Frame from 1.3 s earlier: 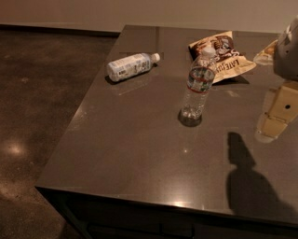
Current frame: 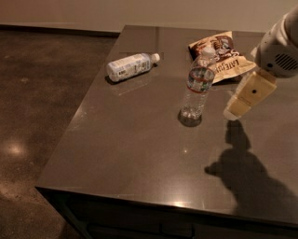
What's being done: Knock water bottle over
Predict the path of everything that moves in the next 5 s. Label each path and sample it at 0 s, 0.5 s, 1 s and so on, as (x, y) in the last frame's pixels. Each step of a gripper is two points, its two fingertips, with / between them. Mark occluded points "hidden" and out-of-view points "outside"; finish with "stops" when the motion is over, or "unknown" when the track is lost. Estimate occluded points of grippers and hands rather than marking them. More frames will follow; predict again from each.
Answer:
clear water bottle with red-edged label: (198, 85) (198, 85) (198, 85) (198, 85) (199, 84) (199, 78) (203, 77) (209, 82) (209, 94) (206, 98) (208, 107)
robot gripper with tan fingers: (228, 117)/(239, 77) (210, 115)/(225, 80) (194, 110)/(214, 79) (189, 103)/(206, 79) (187, 91)/(198, 77) (189, 84)/(197, 72) (193, 83)/(199, 71) (199, 89)/(203, 76) (200, 101)/(202, 85) (196, 105)/(197, 89) (193, 121)/(194, 89)

